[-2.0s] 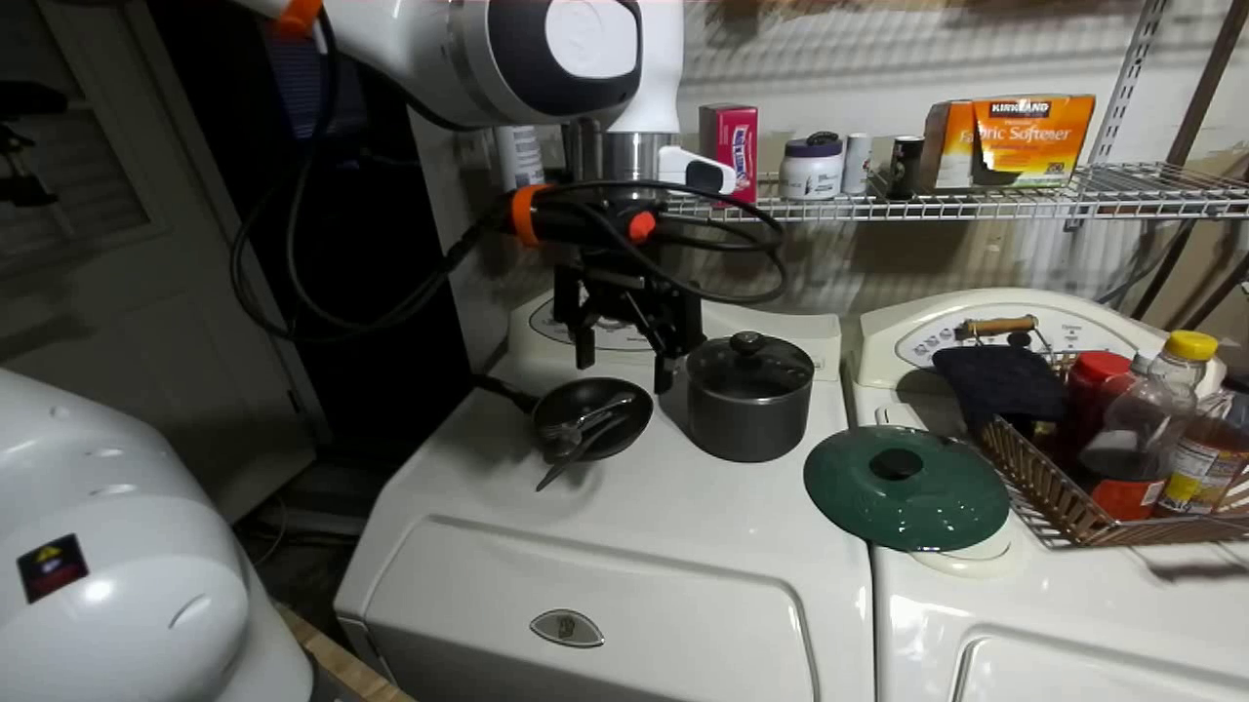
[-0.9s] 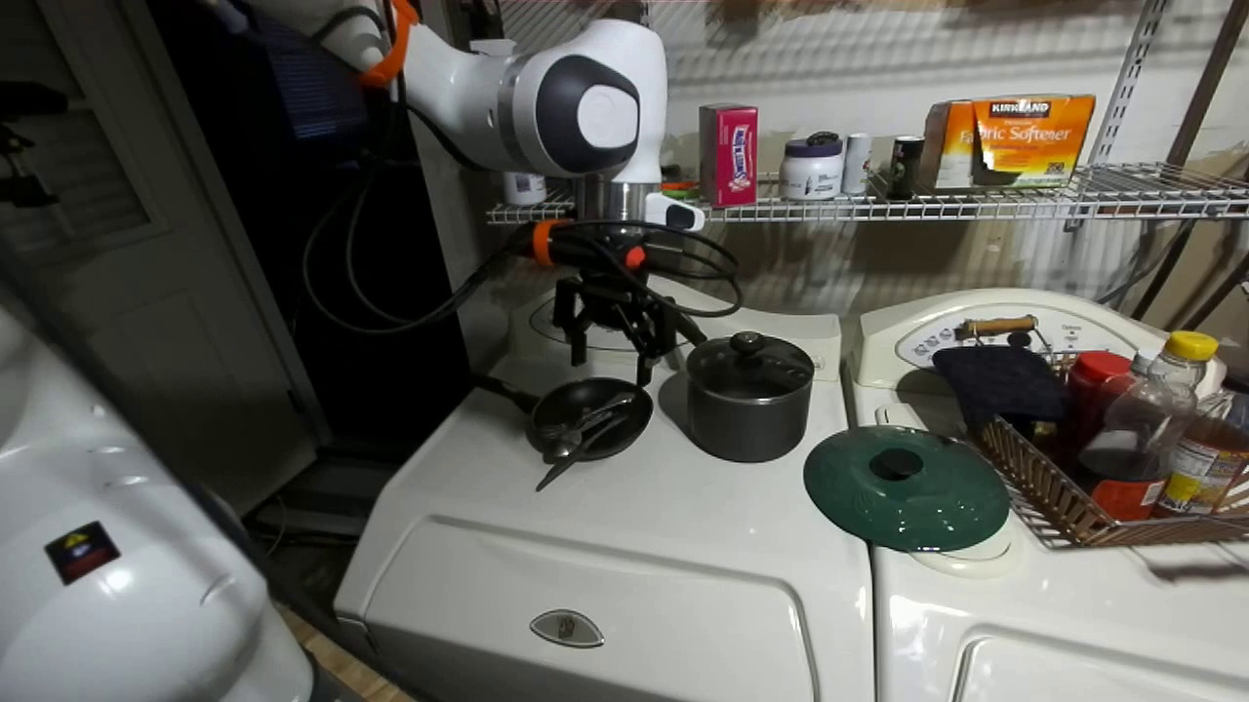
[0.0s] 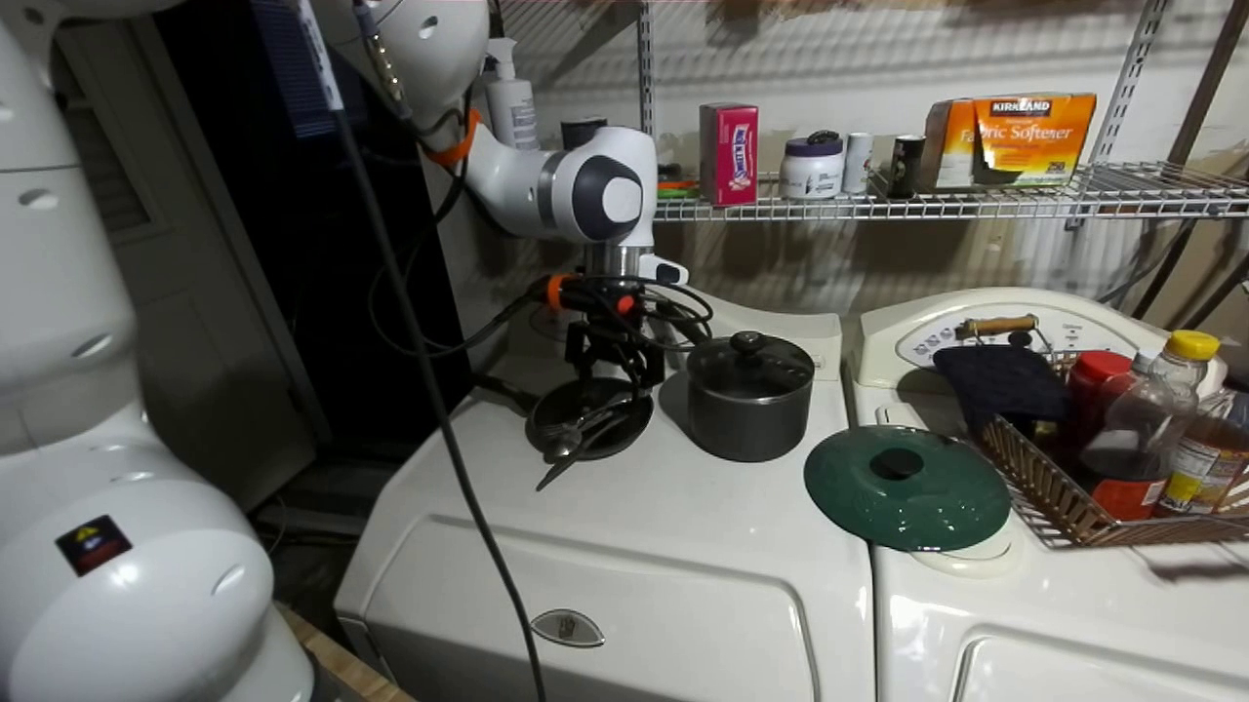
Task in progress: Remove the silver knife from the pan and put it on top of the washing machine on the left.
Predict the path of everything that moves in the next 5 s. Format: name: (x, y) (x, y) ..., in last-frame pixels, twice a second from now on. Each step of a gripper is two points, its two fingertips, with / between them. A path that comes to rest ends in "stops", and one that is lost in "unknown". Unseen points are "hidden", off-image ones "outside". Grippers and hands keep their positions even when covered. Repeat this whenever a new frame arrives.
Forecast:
silver knife: (582, 449) (582, 449) (582, 449) (582, 449) (582, 449) (582, 449) (582, 449) (580, 449) (576, 449) (570, 443) (551, 437)
gripper: (637, 411)/(589, 396) (633, 410)/(584, 396) (625, 409)/(588, 400) (624, 421)/(594, 414) (617, 430)/(590, 424) (617, 432)/(595, 427) (618, 436)/(598, 431) (608, 437)/(601, 435) (599, 438)/(591, 436) (603, 430)/(595, 428) (579, 415)/(572, 412)

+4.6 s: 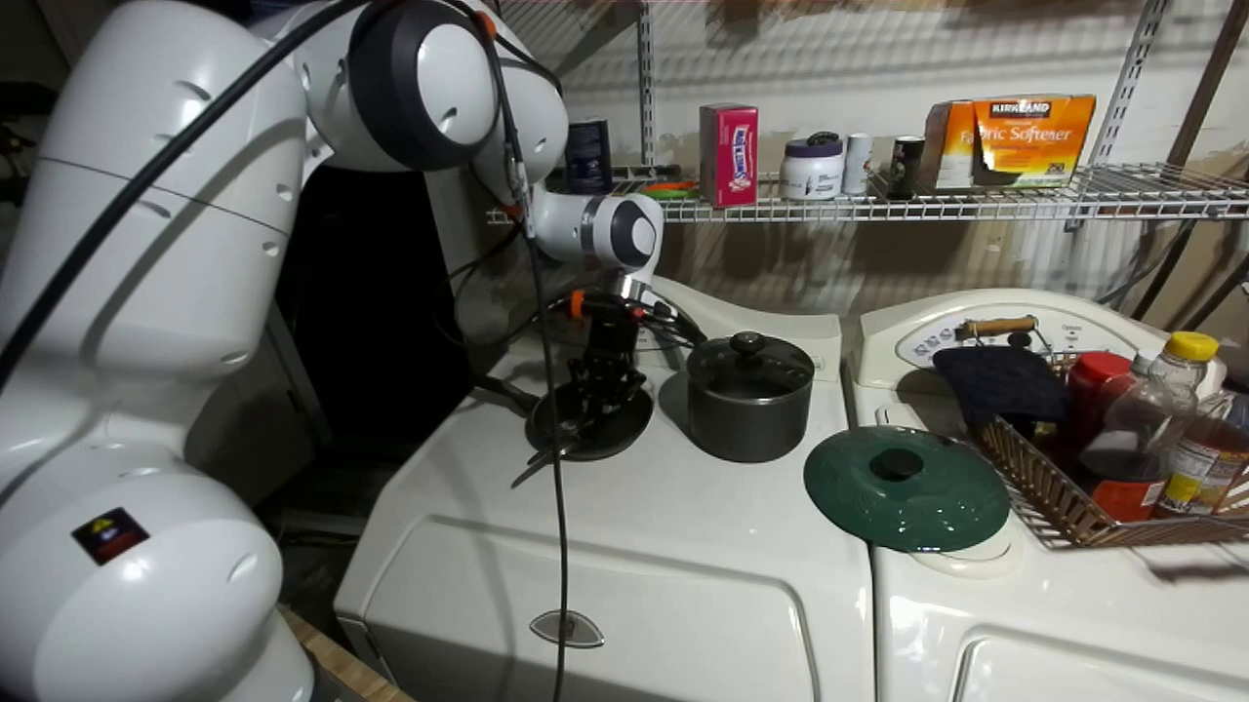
silver knife: (568, 441) (548, 437) (535, 439) (526, 447) (540, 457) (590, 467) (644, 474) (699, 481) (707, 482) stops
gripper: (601, 428)/(593, 426) (574, 415)/(567, 412) (566, 440)/(560, 434) (559, 453)/(554, 446) (580, 456)/(577, 450) (637, 484)/(636, 475) (706, 501)/(705, 492) (745, 491)/(743, 482) (757, 477)/(754, 467) (758, 488)/(756, 478) (759, 491)/(758, 482)

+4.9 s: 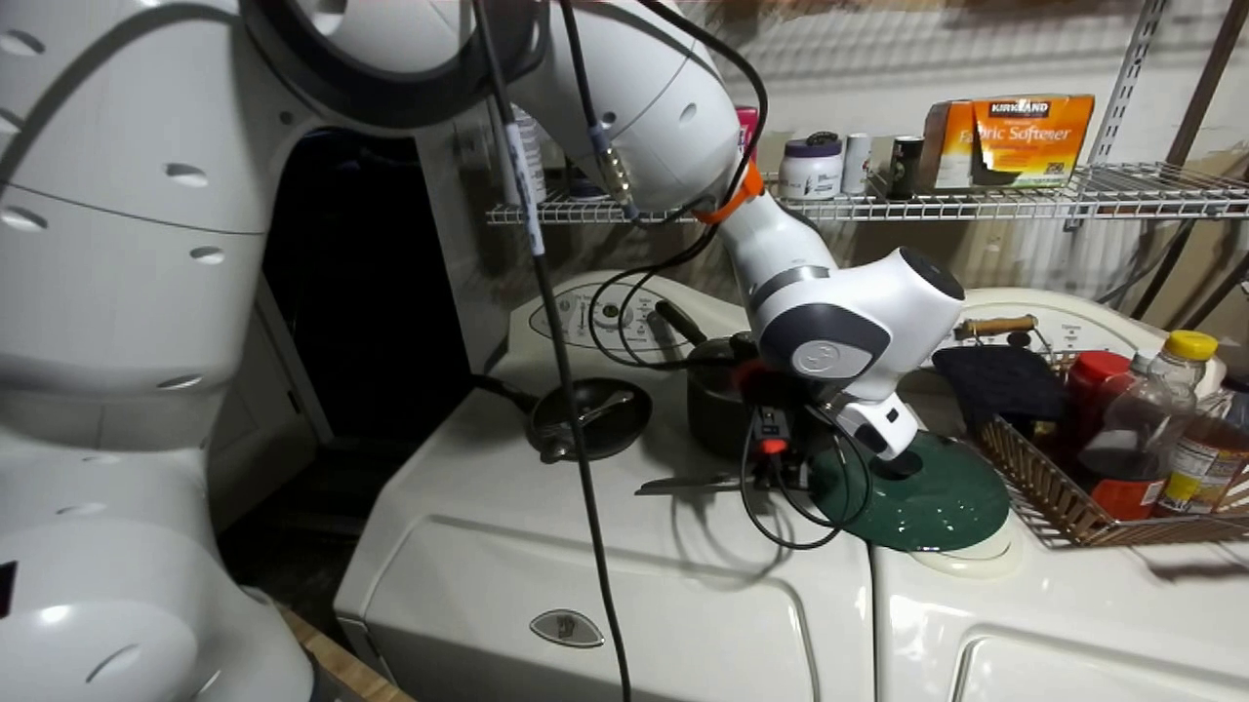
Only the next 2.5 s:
gripper: (760, 490)/(758, 481) (756, 496)/(755, 487) (752, 497)/(750, 487) (750, 508)/(746, 473) (719, 523)/(716, 472) (662, 527)/(658, 482)

